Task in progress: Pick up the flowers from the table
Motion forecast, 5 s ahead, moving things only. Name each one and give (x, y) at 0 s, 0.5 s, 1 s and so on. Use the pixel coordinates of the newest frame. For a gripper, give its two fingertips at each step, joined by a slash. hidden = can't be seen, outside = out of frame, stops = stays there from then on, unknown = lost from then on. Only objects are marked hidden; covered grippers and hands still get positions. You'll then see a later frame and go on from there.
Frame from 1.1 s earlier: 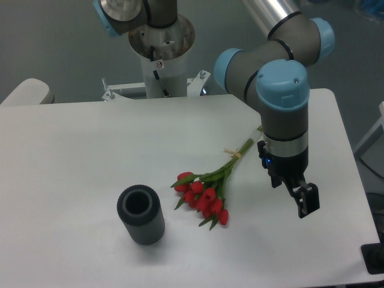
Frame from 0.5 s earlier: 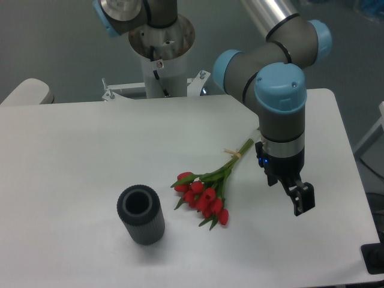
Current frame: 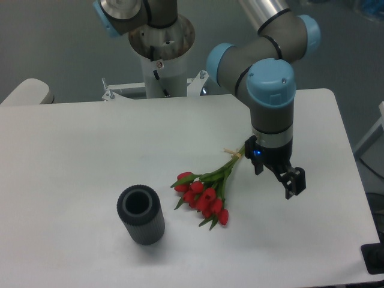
red tulip bouquet: (212, 183) (212, 183) (212, 183) (212, 183) (212, 183) (212, 183) (210, 182) (212, 188) (214, 194) (211, 193) (204, 187)
gripper: (291, 194)/(262, 172) (269, 177)/(240, 160) (249, 168)/(221, 151) (238, 165)/(213, 149) (237, 171)/(212, 156) (229, 180)/(205, 163) (223, 180)/(210, 171) (222, 182)/(216, 178) (234, 187)/(228, 183) (214, 201)/(206, 196) (200, 197)/(191, 191)

